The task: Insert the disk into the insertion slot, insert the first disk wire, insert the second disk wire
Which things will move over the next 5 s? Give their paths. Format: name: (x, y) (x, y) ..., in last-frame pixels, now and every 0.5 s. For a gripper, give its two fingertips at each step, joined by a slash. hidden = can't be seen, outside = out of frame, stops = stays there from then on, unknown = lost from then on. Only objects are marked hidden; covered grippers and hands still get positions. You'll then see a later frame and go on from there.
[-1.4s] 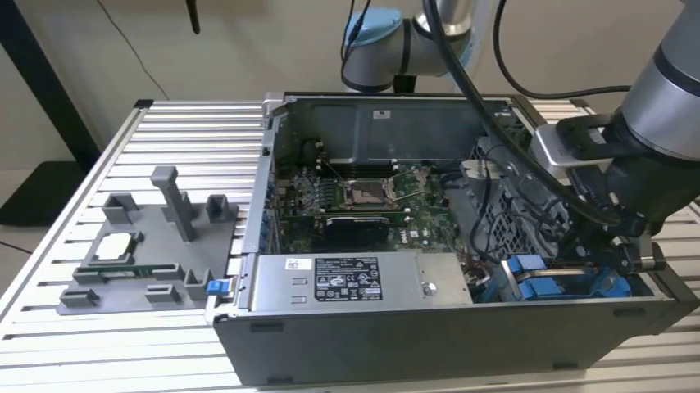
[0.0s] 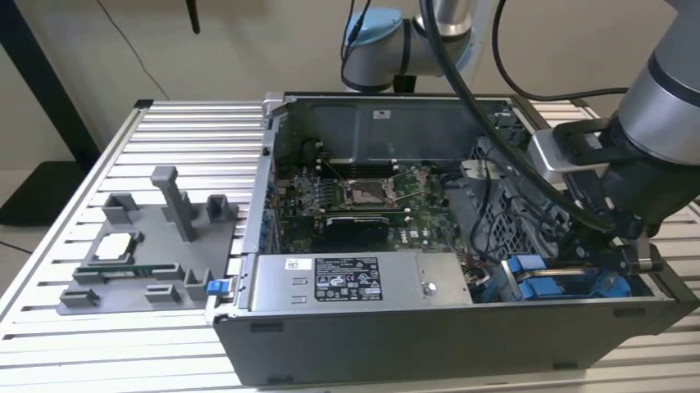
gripper: (570, 251)/(570, 251) (570, 251)/(570, 251) (568, 254)/(568, 254) (558, 215)/(589, 285) (562, 208)/(595, 278) (569, 197)/(604, 269) (570, 196)/(605, 268) (566, 198)/(600, 269) (567, 194)/(602, 266) (576, 181)/(613, 254) (578, 177)/(617, 250)

